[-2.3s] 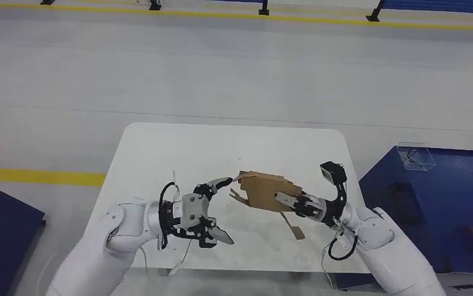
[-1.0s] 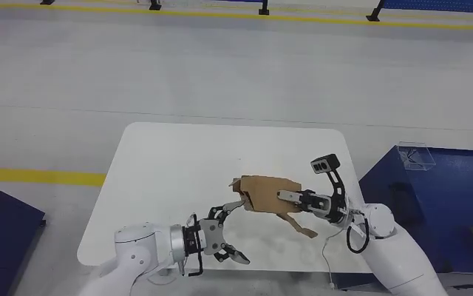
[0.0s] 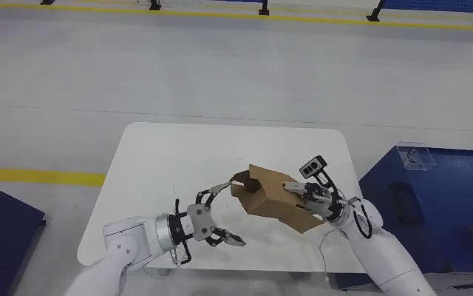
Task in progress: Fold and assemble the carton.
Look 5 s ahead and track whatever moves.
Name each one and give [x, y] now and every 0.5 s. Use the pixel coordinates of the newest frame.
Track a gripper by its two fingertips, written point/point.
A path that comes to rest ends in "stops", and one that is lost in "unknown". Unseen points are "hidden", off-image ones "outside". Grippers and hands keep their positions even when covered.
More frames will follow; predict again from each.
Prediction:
brown cardboard carton: [273, 195] [277, 191] [273, 209] [280, 200] [280, 202] [278, 207] [277, 213] [276, 222] [273, 223] [274, 221] [277, 220]
robot's left gripper: [248, 239]/[229, 178] [238, 237]/[216, 176] [244, 249]/[231, 188] [245, 248]/[233, 186] [245, 262]/[238, 199] [256, 273]/[256, 212] [252, 259]/[243, 198] [252, 267]/[247, 207] [262, 273]/[261, 213] [260, 259]/[249, 200] [221, 251]/[206, 190]
robot's right gripper: [282, 184]/[282, 184] [286, 175]/[285, 176] [281, 193]/[281, 194] [289, 188]/[288, 189] [287, 189]/[287, 190] [282, 201]/[281, 202] [281, 200]/[281, 200] [276, 210]/[276, 211] [275, 211]/[275, 211] [276, 203]/[276, 204] [278, 197]/[278, 198]

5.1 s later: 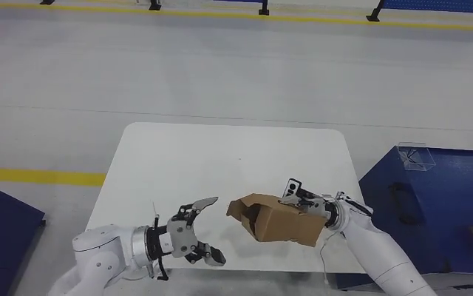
brown cardboard carton: [277, 219] [278, 225] [279, 221] [277, 217] [278, 221] [280, 227] [283, 231] [285, 221] [284, 217] [282, 220] [284, 221]
robot's left gripper: [228, 256]/[215, 193] [248, 272]/[246, 210] [257, 271]/[257, 209] [224, 249]/[210, 189] [235, 264]/[235, 201] [247, 280]/[256, 216] [261, 286]/[274, 224] [255, 264]/[253, 201] [243, 263]/[236, 202] [259, 273]/[262, 212] [270, 267]/[274, 207]
robot's right gripper: [278, 200]/[278, 201] [276, 208]/[276, 209] [276, 205]/[276, 205] [277, 196]/[277, 196] [277, 202]/[277, 202] [276, 207]/[276, 207] [273, 212]/[273, 212] [280, 196]/[280, 197] [280, 196]/[280, 196] [275, 201]/[275, 201] [275, 201]/[274, 201]

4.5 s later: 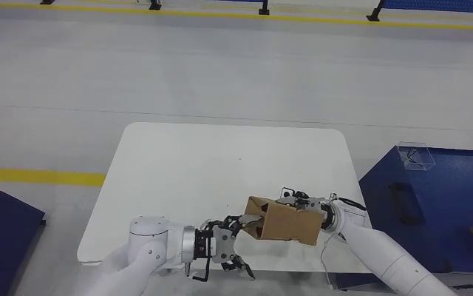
brown cardboard carton: [282, 220] [285, 221] [282, 214] [281, 203] [278, 184] [273, 206] [267, 208] [261, 211] [258, 213] stops
robot's left gripper: [258, 273]/[261, 212] [270, 268]/[274, 208] [255, 253]/[248, 192] [240, 233]/[223, 181] [239, 232]/[223, 181] [239, 232]/[223, 181] [239, 232]/[223, 181] [239, 232]/[223, 181] [239, 232]/[223, 181] [228, 236]/[243, 198] [225, 238]/[253, 208]
robot's right gripper: [275, 200]/[275, 201] [275, 201]/[274, 201] [276, 194]/[276, 195] [277, 178]/[277, 179] [274, 170]/[273, 170] [280, 212]/[280, 212] [281, 214]/[264, 210] [297, 178]/[289, 191] [293, 175]/[290, 184] [308, 160]/[291, 201] [301, 172]/[301, 207]

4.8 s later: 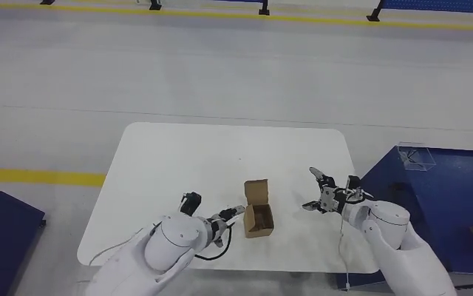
brown cardboard carton: [258, 213] [257, 212] [256, 212] [256, 211] [256, 211] [255, 211] [255, 211] [255, 211] [256, 210] [261, 202] [255, 195]
robot's left gripper: [220, 238]/[246, 205] [229, 239]/[258, 210] [230, 237]/[258, 208] [226, 239]/[254, 208] [225, 239]/[252, 208] [230, 219]/[260, 193] [227, 197]/[258, 179] [234, 190]/[264, 189] [254, 190]/[262, 190] [258, 181]/[258, 181] [236, 182]/[236, 181]
robot's right gripper: [311, 166]/[305, 204] [292, 184]/[305, 214] [276, 200]/[295, 221] [263, 207]/[288, 224] [258, 211]/[284, 227] [260, 206]/[285, 225] [281, 187]/[295, 213] [292, 187]/[304, 215] [291, 186]/[302, 214] [299, 179]/[305, 209] [294, 183]/[303, 212]

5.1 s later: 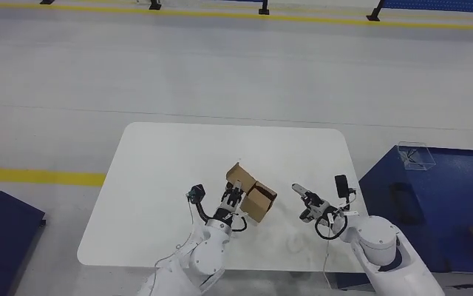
brown cardboard carton: [253, 195] [256, 197] [258, 200] [261, 203] [261, 203] stops
robot's left gripper: [239, 180]/[240, 180] [243, 182]/[244, 181] [242, 190]/[260, 177] [246, 187]/[273, 180] [253, 194]/[284, 187] [254, 193]/[285, 185] [255, 194]/[286, 186] [258, 195]/[289, 187] [259, 194]/[290, 186] stops
robot's right gripper: [293, 184]/[303, 213] [288, 190]/[304, 218] [287, 194]/[306, 219] [281, 205]/[308, 225] [274, 202]/[302, 222] [283, 191]/[306, 210] [275, 199]/[301, 214] [271, 200]/[298, 215] [273, 201]/[300, 214] [268, 201]/[296, 214] [267, 200]/[295, 213]

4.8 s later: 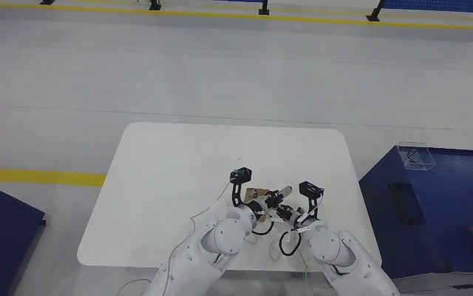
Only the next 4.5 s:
robot's left gripper: [261, 195]/[293, 188] [260, 196]/[292, 187] [256, 192]/[287, 183] [254, 196]/[283, 188] [253, 197]/[281, 188] [252, 197]/[280, 188] [251, 173]/[280, 188] [252, 168]/[276, 192] [254, 171]/[264, 218] [245, 174]/[252, 214]
robot's right gripper: [267, 202]/[295, 214] [268, 197]/[294, 212] [266, 196]/[292, 212] [261, 196]/[288, 211] [262, 197]/[291, 214] [264, 193]/[290, 212] [301, 183]/[319, 210] stops

